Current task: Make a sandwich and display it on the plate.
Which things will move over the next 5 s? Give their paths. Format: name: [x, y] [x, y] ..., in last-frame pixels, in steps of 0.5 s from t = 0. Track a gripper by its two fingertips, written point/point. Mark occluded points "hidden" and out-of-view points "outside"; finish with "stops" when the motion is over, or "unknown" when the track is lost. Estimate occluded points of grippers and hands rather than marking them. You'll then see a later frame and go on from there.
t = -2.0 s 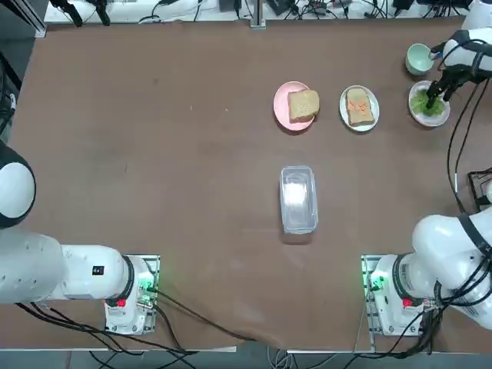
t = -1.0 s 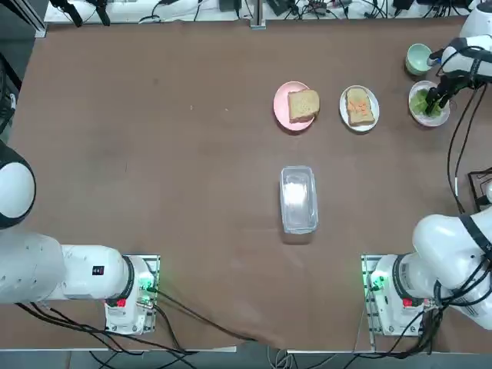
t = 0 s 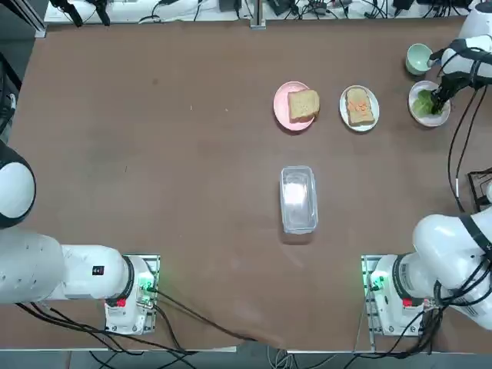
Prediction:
green lettuce leaf: [427, 102] [433, 100] [427, 84] [410, 73] [385, 68] [371, 67] [362, 71] [362, 84] [361, 92] [357, 97] [356, 99]
right gripper: [434, 112]/[436, 110] [440, 107]/[443, 105] [435, 91]/[437, 89] [418, 79]/[421, 77] [392, 74]/[395, 72] [380, 73]/[382, 71] [371, 75]/[373, 73] [371, 87]/[374, 85] [370, 94]/[373, 91] [367, 98]/[369, 96] [366, 101]/[369, 98]

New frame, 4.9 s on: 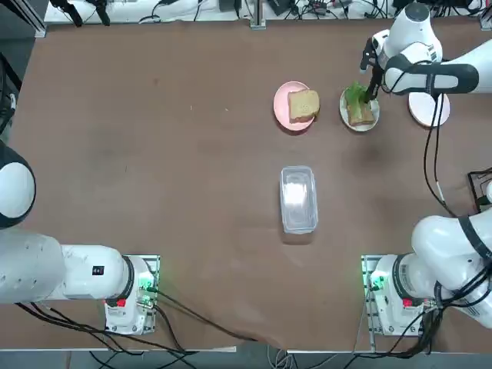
right gripper: [365, 101]/[368, 98] [369, 99]/[373, 96] [375, 89]/[380, 84] [388, 56]/[398, 45] [371, 42]/[386, 37] [349, 41]/[367, 41] [333, 49]/[351, 54] [326, 61]/[342, 69] [321, 73]/[337, 83] [318, 84]/[334, 94] [316, 91]/[331, 101]

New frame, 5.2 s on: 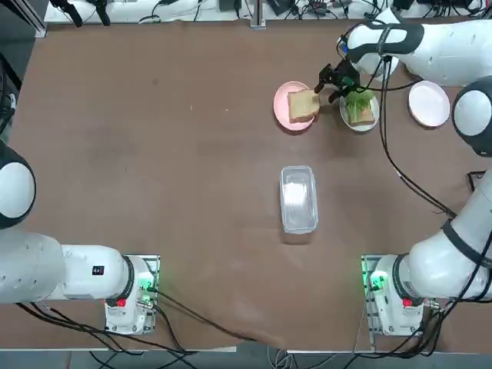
plain bread slice: [304, 105] [304, 105] [304, 105] [304, 105] [304, 105] [303, 105] [304, 101] [304, 95] [306, 81] [322, 83] [337, 91]
right gripper: [316, 92]/[331, 102] [314, 95]/[328, 105] [313, 96]/[326, 105] [312, 97]/[323, 105] [312, 99]/[320, 104] [313, 98]/[318, 101] [314, 93]/[317, 96] [314, 84]/[317, 86] [316, 69]/[320, 72] [332, 67]/[335, 68] [346, 73]/[348, 74]

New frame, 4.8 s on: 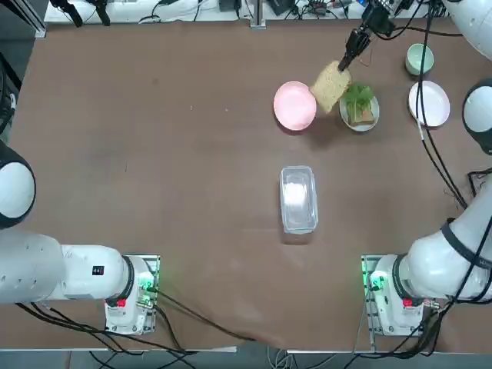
plain bread slice: [330, 87] [344, 95] [359, 94] [363, 91] [367, 89] [367, 91] [367, 93] [365, 96] [363, 94] stops
right gripper: [340, 69]/[342, 70] [352, 78]/[354, 78] [365, 76]/[367, 76] [369, 73]/[371, 73] [372, 72]/[374, 72] [372, 74]/[374, 74] [371, 75]/[373, 75] [370, 78]/[372, 77] [371, 78]/[371, 71] [371, 75]/[370, 63] [374, 59]/[376, 46]

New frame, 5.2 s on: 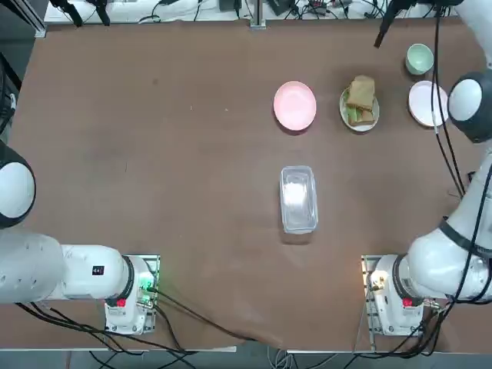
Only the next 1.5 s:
right gripper: [377, 47]/[381, 32] [389, 18]/[394, 6] outside outside

